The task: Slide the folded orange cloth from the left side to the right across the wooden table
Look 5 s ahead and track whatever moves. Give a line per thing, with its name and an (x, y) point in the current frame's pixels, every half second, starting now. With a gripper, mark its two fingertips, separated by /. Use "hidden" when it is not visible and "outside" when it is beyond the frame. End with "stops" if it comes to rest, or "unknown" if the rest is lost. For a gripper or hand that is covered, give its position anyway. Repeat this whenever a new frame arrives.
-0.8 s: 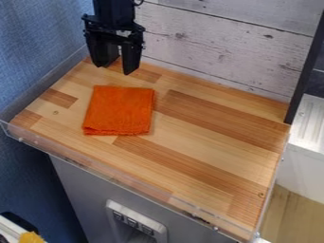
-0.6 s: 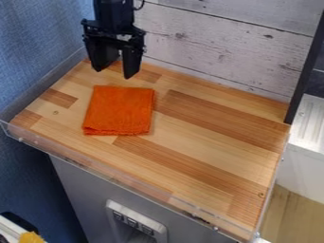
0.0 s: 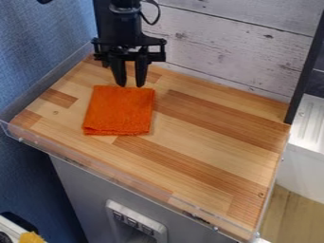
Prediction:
folded orange cloth: (119, 111) (119, 111) (119, 111) (120, 111) (122, 110) (133, 107) (163, 109) (186, 112) (207, 115) (212, 119) (213, 120)
black robot gripper: (122, 86)/(140, 86) (132, 99)/(139, 99) (134, 109)/(141, 108) (134, 116)/(141, 115) (135, 120)/(142, 119) (144, 119)/(150, 119) (168, 123)/(175, 123) (188, 128)/(195, 129) (204, 132)/(211, 133) (194, 120)/(214, 127) (152, 100)/(186, 113)

